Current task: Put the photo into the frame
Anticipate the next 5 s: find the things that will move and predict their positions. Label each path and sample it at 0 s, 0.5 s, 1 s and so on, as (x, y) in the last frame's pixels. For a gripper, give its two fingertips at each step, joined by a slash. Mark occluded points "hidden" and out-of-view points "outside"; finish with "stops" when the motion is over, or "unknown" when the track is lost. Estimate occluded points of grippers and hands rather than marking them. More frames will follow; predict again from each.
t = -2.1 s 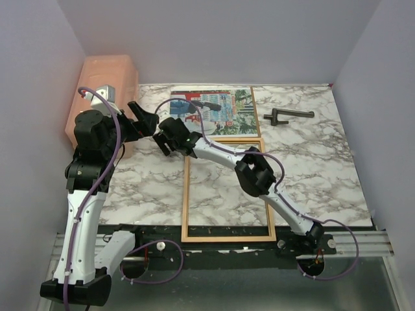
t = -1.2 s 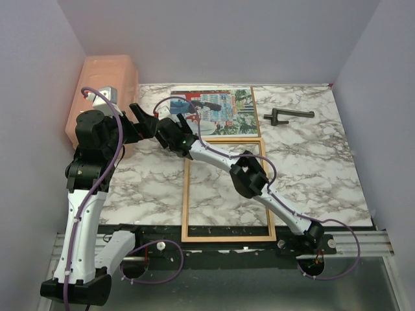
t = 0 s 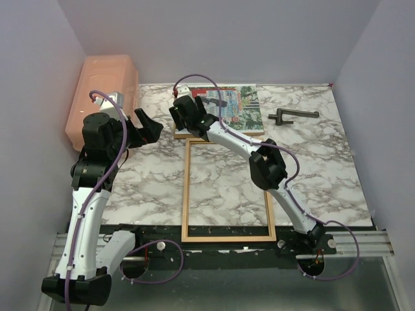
dark metal crank handle: (293, 116) (301, 116) (303, 116) (303, 116) hidden hidden hidden hidden hidden hidden (303, 116)
robot's left gripper: (139, 129)/(161, 125) (139, 130)/(161, 126) (140, 133)/(162, 128) (156, 137)/(175, 130) (172, 123)/(189, 117) (172, 127)/(190, 122) (172, 128)/(190, 123) (172, 128)/(190, 123) (174, 132)/(190, 127) (177, 131)/(192, 126) (179, 131)/(193, 128)
robot's right gripper: (182, 120)/(198, 113) (193, 127)/(194, 127) (194, 132)/(195, 131) (225, 120)/(239, 119) (268, 117)/(280, 126) (269, 120)/(281, 129) (272, 120)/(285, 129) (270, 118)/(277, 128) (267, 117)/(269, 126) (266, 115)/(267, 122) (254, 119)/(255, 126)

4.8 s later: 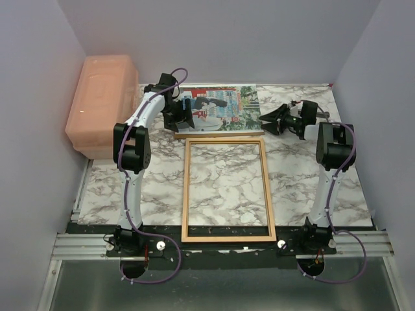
robot's left gripper: (178, 131)/(193, 127) (180, 131)/(193, 128) (174, 128)/(192, 124) (167, 144)/(187, 138) (168, 180)/(186, 171) (171, 195)/(188, 184) (176, 186)/(189, 174) (180, 183)/(186, 174) (182, 175)/(184, 172) (178, 163)/(179, 161) (169, 137)/(169, 137)
robot's right gripper: (259, 118)/(260, 126) (255, 119)/(255, 120) (255, 120)/(255, 120) (257, 135)/(257, 135) (263, 164)/(263, 164) (262, 180)/(269, 194) (261, 163)/(271, 177) (260, 156)/(270, 169) (261, 154)/(270, 168) (261, 150)/(271, 163) (262, 133)/(272, 145)

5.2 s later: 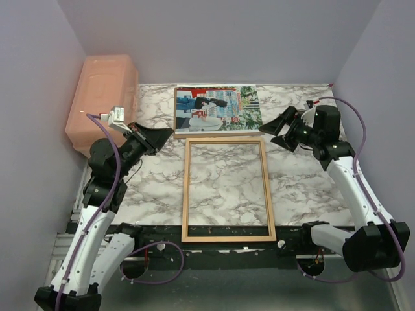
clear plastic sheet: hidden hidden hidden hidden hidden (231, 165) (224, 167) (222, 183) (221, 194) (219, 195) (219, 191)
robot's left gripper: (171, 128)/(171, 128) (175, 151)/(184, 147) (193, 176)/(203, 167) (200, 185)/(210, 175) (201, 188)/(211, 178) (199, 188)/(210, 179) (190, 172)/(203, 164) (172, 177)/(186, 170) (165, 190)/(182, 183) (169, 197)/(184, 190) (171, 194)/(186, 187)
robot's right gripper: (261, 128)/(272, 139) (254, 122)/(266, 129) (238, 108)/(251, 113) (227, 117)/(237, 121) (226, 130)/(230, 135) (230, 136)/(231, 136) (237, 133)/(238, 133) (244, 155)/(244, 155) (242, 174)/(246, 179) (235, 181)/(239, 185) (236, 181)/(236, 182)

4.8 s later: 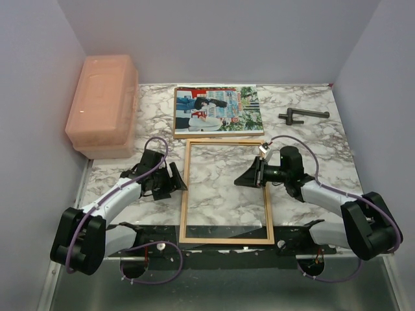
clear plastic sheet: (219, 193) (220, 183) (223, 159) (226, 158) (228, 158) (228, 161) (225, 167) (225, 172) (226, 177) stops
robot's left gripper: (171, 195)/(186, 188) (169, 189)/(186, 183) (174, 193)/(188, 188) (183, 193)/(189, 191) (187, 190)/(190, 188) (182, 184)/(193, 181) (179, 188)/(189, 185) (179, 192)/(186, 189) stops
robot's right gripper: (235, 181)/(237, 182) (236, 174)/(236, 174) (251, 133)/(252, 133) (257, 138)/(258, 138) (257, 139)/(257, 139) (256, 145)/(256, 145) (247, 150)/(247, 150) (245, 156)/(245, 156) (243, 163)/(243, 163) stops

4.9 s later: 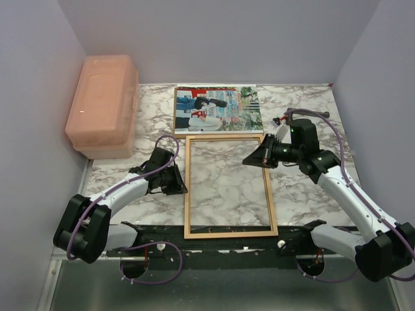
robot's right gripper: (244, 161)/(244, 161) (243, 163)/(244, 163) (243, 164)/(243, 164) (243, 165)/(244, 165) (244, 166)/(244, 166) (242, 165)/(242, 165) (244, 166)/(244, 166) (247, 168)/(247, 168) (246, 170)/(246, 170) (242, 168)/(242, 168) (241, 166)/(241, 166)

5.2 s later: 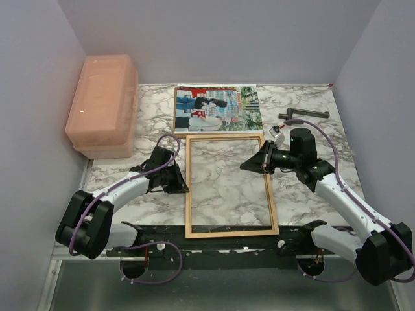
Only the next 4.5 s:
robot's right gripper: (241, 167)/(241, 167) (241, 168)/(241, 168) (246, 171)/(246, 171) (248, 173)/(248, 173) (253, 177)/(253, 177) (251, 179)/(252, 180) (245, 181)/(252, 183) (241, 180)/(257, 184) (245, 181)/(263, 185) (245, 183)/(264, 187)

